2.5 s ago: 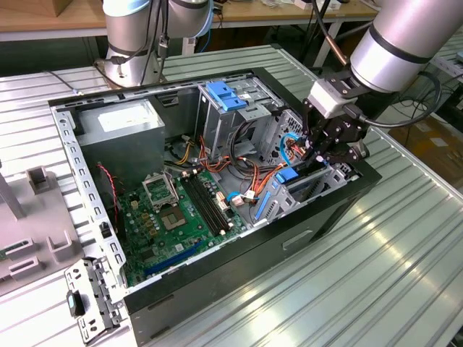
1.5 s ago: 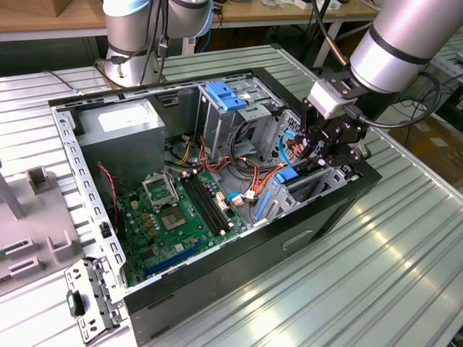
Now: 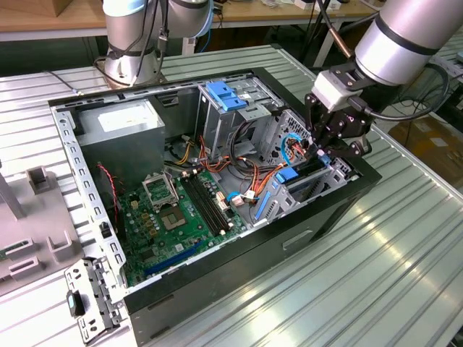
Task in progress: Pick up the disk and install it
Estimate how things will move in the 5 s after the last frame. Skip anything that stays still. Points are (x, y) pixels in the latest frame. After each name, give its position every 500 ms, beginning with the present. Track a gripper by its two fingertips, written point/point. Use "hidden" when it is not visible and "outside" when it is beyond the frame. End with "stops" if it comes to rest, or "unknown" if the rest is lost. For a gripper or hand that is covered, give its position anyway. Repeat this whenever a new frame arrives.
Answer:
gripper: (317, 154)/(317, 154) (319, 152)/(320, 152) (321, 150)/(321, 150) (324, 149)/(324, 149) (326, 147)/(326, 147) (326, 147)/(326, 147) (326, 147)/(326, 147) (326, 147)/(327, 147) (327, 145)/(328, 145) (327, 145)/(328, 145) (325, 142)/(330, 148)

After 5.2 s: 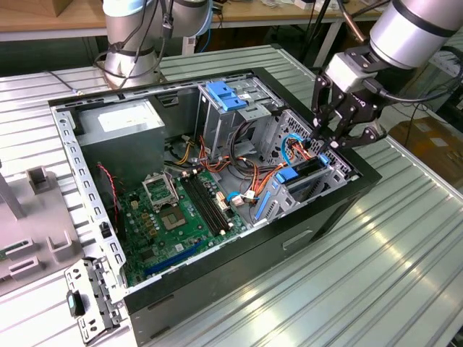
gripper: (323, 138)/(333, 149) (321, 133)/(331, 145) (320, 133)/(329, 145) (314, 135)/(324, 147) (312, 135)/(322, 146) (307, 130)/(317, 142) (307, 132)/(317, 143) (307, 133)/(317, 145) (307, 134)/(317, 146) (309, 136)/(315, 143) (311, 139)/(313, 141)

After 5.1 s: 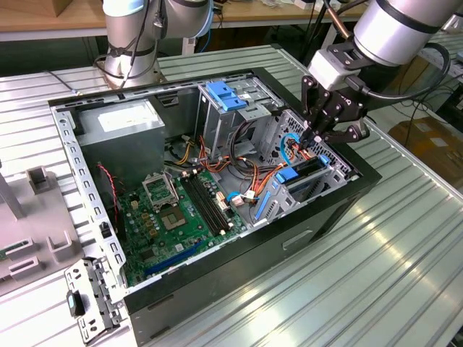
gripper: (311, 139)/(313, 141) (311, 139)/(313, 141) (312, 139)/(314, 142) (315, 142)/(317, 145) (318, 146)/(320, 149) (319, 147)/(321, 150) (319, 149)/(322, 152) stops

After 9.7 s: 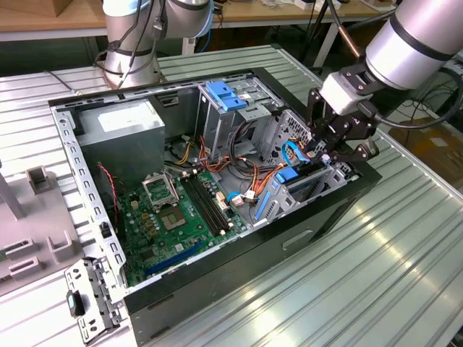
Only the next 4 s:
gripper: (313, 150)/(320, 160) (314, 147)/(321, 156) (316, 152)/(316, 152) (314, 155)/(314, 156) (312, 158)/(313, 158) (313, 156)/(313, 157) (316, 153)/(317, 153) (321, 150)/(322, 150) (327, 145)/(327, 146)

